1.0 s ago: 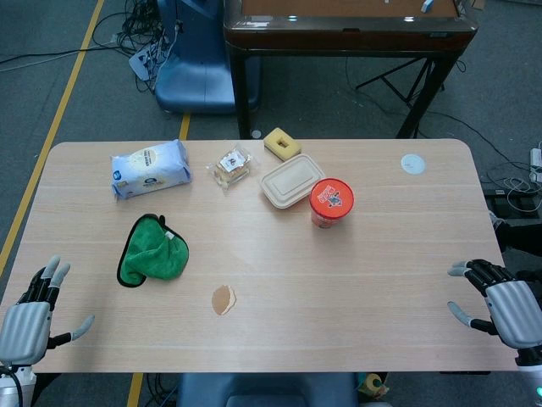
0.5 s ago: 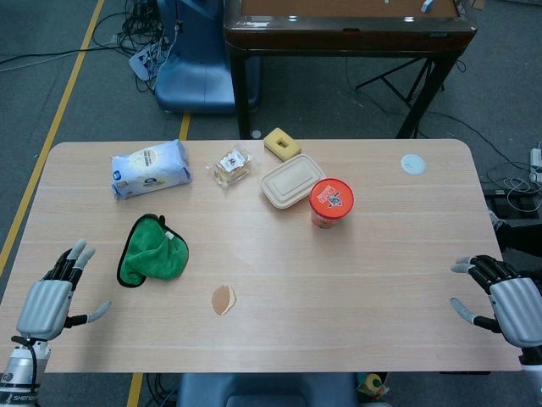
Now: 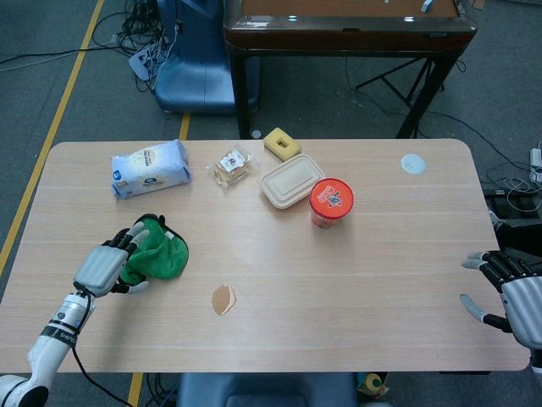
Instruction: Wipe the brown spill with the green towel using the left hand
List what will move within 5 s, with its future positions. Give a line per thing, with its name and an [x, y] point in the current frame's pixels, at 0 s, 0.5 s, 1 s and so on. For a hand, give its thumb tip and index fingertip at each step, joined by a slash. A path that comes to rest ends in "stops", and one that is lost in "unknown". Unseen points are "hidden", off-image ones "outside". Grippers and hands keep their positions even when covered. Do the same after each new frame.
green towel with black trim: [153, 253] [153, 253] [153, 253] [157, 257] [163, 267] [181, 290] [212, 315] [211, 303] [200, 288] [227, 312] [219, 306]
left robot hand: [148, 282]/[148, 231] [155, 271]/[159, 224] [157, 269]/[160, 224] [162, 270]/[164, 233] [172, 275]/[172, 253] [191, 297]/[193, 274] [218, 326]/[222, 301] [217, 311]/[222, 287] [207, 294]/[211, 271] [235, 326]/[245, 304] [224, 315]/[235, 293]
right robot hand: [461, 295]/[462, 265] [463, 297]/[464, 266] [464, 297]/[466, 267] [465, 297]/[467, 267] [464, 298]/[466, 268] [464, 299]/[466, 270] [467, 300]/[468, 270] [467, 301]/[470, 271] [467, 300]/[469, 270] [473, 302]/[476, 272] [472, 302]/[475, 271]

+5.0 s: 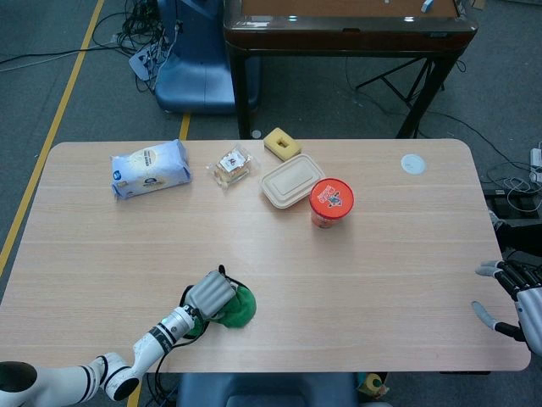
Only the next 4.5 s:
green towel with black trim: [219, 306] [201, 291] [211, 301] [225, 309] [209, 277] [182, 242] [180, 236] stops
left robot hand: [224, 315]/[235, 293] [207, 301]/[217, 279] [221, 314]/[232, 294] [237, 323]/[248, 302] [215, 287]/[225, 264] [178, 245]/[183, 214] [172, 235]/[171, 184] [160, 254]/[150, 199] [119, 288]/[98, 233] [97, 316]/[71, 260]
right robot hand: [472, 302]/[475, 271] [469, 301]/[471, 271] [470, 302]/[473, 272] [471, 304]/[475, 273] [472, 304]/[476, 274] [470, 303]/[474, 273] [467, 302]/[469, 271] [458, 301]/[458, 270] [442, 303]/[441, 273] [430, 306]/[426, 277]

